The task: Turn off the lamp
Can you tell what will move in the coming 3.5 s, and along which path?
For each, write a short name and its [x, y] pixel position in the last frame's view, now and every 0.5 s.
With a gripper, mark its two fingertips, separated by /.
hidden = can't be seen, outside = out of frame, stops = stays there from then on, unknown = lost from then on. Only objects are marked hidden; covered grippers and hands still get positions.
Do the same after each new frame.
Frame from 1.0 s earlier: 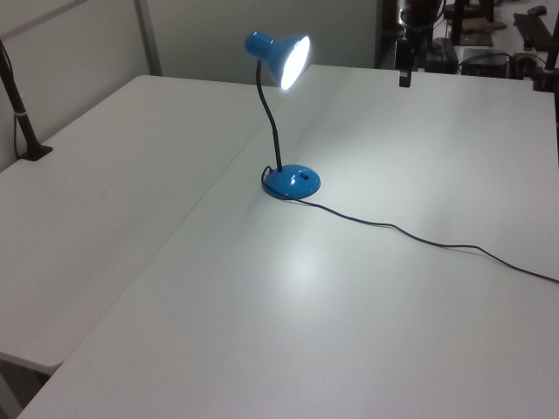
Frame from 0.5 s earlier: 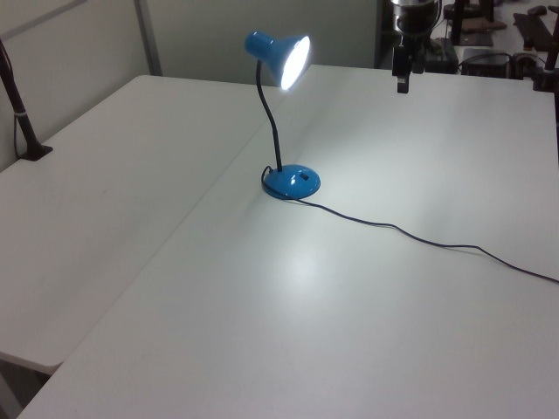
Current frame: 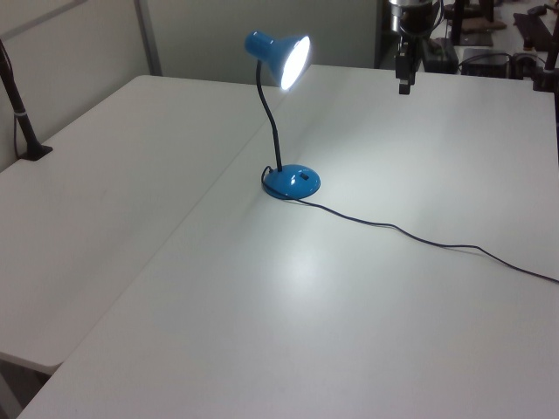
robot gripper: [404, 93]/[411, 84] [362, 123]/[364, 121] [330, 150]/[332, 148] [310, 168]/[312, 166] [303, 177]/[305, 175] [304, 180]/[305, 178] [308, 180]/[310, 179] [351, 148]/[353, 146]

